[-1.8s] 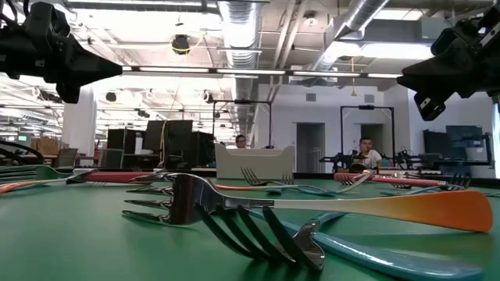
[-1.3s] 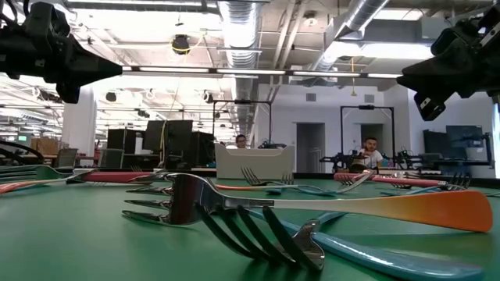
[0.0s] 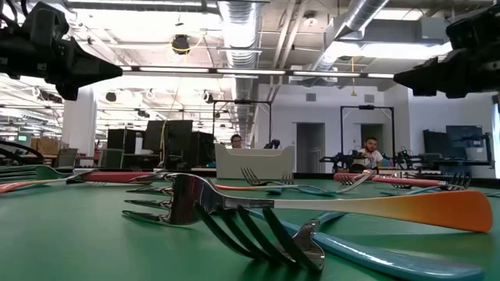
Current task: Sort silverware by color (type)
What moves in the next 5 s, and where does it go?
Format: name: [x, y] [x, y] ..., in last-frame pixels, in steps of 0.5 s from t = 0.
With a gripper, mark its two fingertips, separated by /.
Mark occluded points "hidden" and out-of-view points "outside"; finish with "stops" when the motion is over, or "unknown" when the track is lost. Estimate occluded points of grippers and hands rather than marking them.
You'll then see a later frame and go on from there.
red-handled fork: [419, 183] [419, 183] [419, 183] [419, 183] [419, 183] [416, 176] [437, 131] [495, 82] hidden hidden hidden
robot's left gripper: [121, 72]/[121, 72] [121, 71]/[121, 71] [120, 66]/[120, 66] [117, 60]/[117, 60] [119, 77]/[119, 77] [121, 98]/[121, 98] stops
robot's right gripper: [400, 79]/[394, 81] [393, 66]/[389, 74] [389, 94]/[387, 103] [398, 141]/[401, 146] [414, 179]/[421, 179] [421, 187]/[424, 186] [426, 135]/[429, 136] outside outside outside [475, 85]/[485, 87]

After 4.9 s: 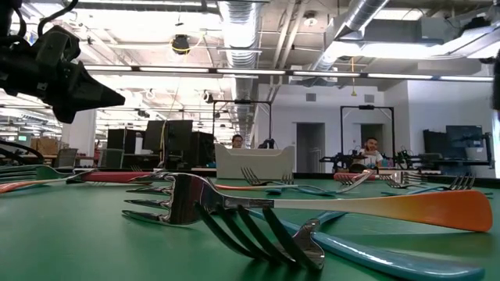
silver-gray fork: [353, 180] [353, 180] [353, 180] [353, 180] [353, 180] [353, 180] [361, 180] [328, 150] [286, 114] hidden hidden
robot's left gripper: [124, 101]/[124, 101] [122, 100]/[122, 100] [123, 115]/[125, 113] [130, 123]/[132, 122] [130, 125]/[133, 124] [129, 125]/[133, 124] [129, 124]/[133, 122] [140, 104]/[143, 99] [141, 117]/[145, 112] [139, 122]/[143, 118] [135, 121]/[137, 116]
robot's right gripper: outside [387, 104]/[391, 108] [355, 132]/[364, 131] [368, 165]/[376, 162] [350, 173]/[359, 170] [348, 177]/[363, 176] [348, 182]/[353, 182] [303, 155]/[305, 155] [263, 98]/[264, 98] [257, 123]/[263, 121] [274, 116]/[285, 117]

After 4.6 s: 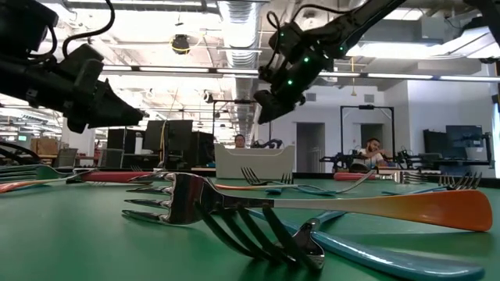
blue-handled fork: [280, 185] [280, 185] [283, 185] [289, 185] [291, 181] [260, 143] [198, 74] [183, 63] [143, 62] [33, 59] hidden
blue-handled fork: [287, 185] [287, 185] [291, 185] [296, 185] [302, 182] [279, 181] [228, 187] stops
orange-handled fork: [293, 187] [293, 187] [294, 185] [296, 185] [298, 184] [300, 184] [303, 190] stops
robot's left gripper: [139, 122]/[142, 118] [134, 120]/[135, 114] [136, 114]/[136, 106] [133, 120]/[134, 112] [133, 122]/[134, 114] [140, 100]/[141, 91] [176, 69]/[174, 55] [198, 64]/[199, 51] [165, 52]/[165, 52] outside outside
robot's right gripper: [261, 124]/[269, 122] [279, 116]/[290, 118] [282, 154]/[296, 157] [281, 177]/[292, 180] [267, 182]/[268, 182] [242, 95]/[242, 95] [209, 37]/[209, 37] [203, 23]/[204, 24] [205, 30]/[208, 35] [216, 63]/[222, 66] [217, 64]/[223, 68]

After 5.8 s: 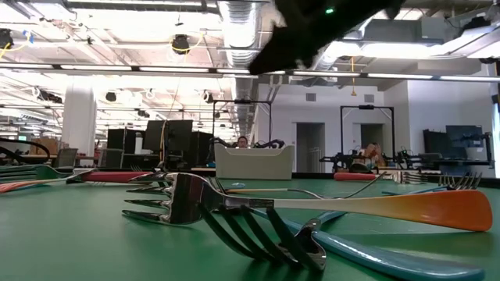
robot's left gripper: outside [39, 81]/[37, 69] [138, 30]/[138, 15] [159, 60]/[163, 45] [152, 97]/[156, 88] [170, 121]/[173, 124] [185, 137]/[187, 138] [181, 126]/[183, 119] [149, 77]/[149, 58] [142, 66]/[141, 44] [145, 69]/[146, 50]
robot's right gripper: [250, 72]/[254, 74] [360, 103]/[361, 103] [412, 128]/[411, 126] [390, 106]/[386, 109] [311, 124]/[311, 124] [285, 159]/[291, 158] [301, 150]/[307, 151] [314, 146]/[318, 150] [369, 141]/[371, 146] [367, 133]/[369, 140] [339, 119]/[344, 129]

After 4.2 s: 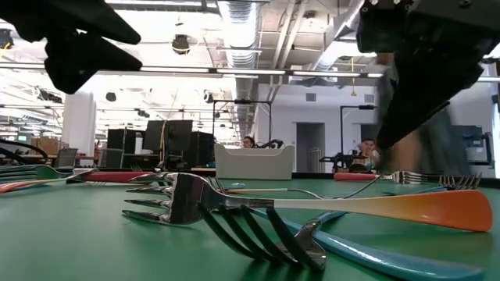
robot's left gripper: [140, 65]/[138, 43] [142, 69]/[142, 49] [147, 70]/[149, 51] [126, 40]/[122, 11] [127, 52]/[121, 31] [194, 90]/[196, 81] [189, 20]/[189, 1] outside [175, 21]/[177, 4] [162, 61]/[164, 47] [133, 56]/[130, 47]
robot's right gripper: [380, 142]/[381, 146] [360, 128]/[362, 137] [341, 120]/[345, 130] [305, 81]/[314, 97] [302, 83]/[311, 99] [273, 115]/[277, 125] [271, 126]/[280, 138] [271, 124]/[279, 136] [265, 109]/[271, 124] [283, 129]/[295, 143] [320, 134]/[338, 148]

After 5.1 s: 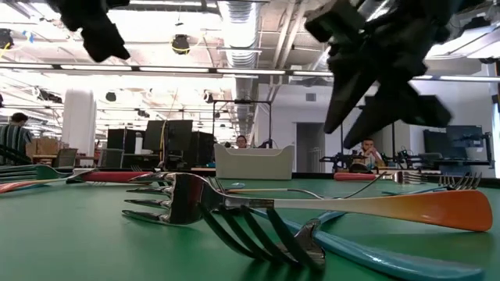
red-handled fork: [380, 177] [380, 177] [380, 177] [380, 177] [380, 177] [378, 170] [405, 110] [481, 73] hidden hidden hidden
robot's left gripper: [128, 57]/[123, 45] [129, 50]/[129, 43] [157, 31]/[161, 25] [175, 25]/[181, 18] [173, 34]/[179, 27] [170, 31]/[176, 23] [167, 40]/[172, 32] [169, 48]/[173, 40] [169, 46]/[172, 37] [176, 32]/[179, 22] [184, 27]/[187, 15]
robot's right gripper: [326, 131]/[347, 147] [340, 133]/[350, 141] [324, 129]/[337, 132] [349, 157]/[358, 155] [375, 181]/[380, 178] [377, 175]/[379, 175] [393, 116]/[395, 117] outside outside outside [375, 74]/[381, 88]

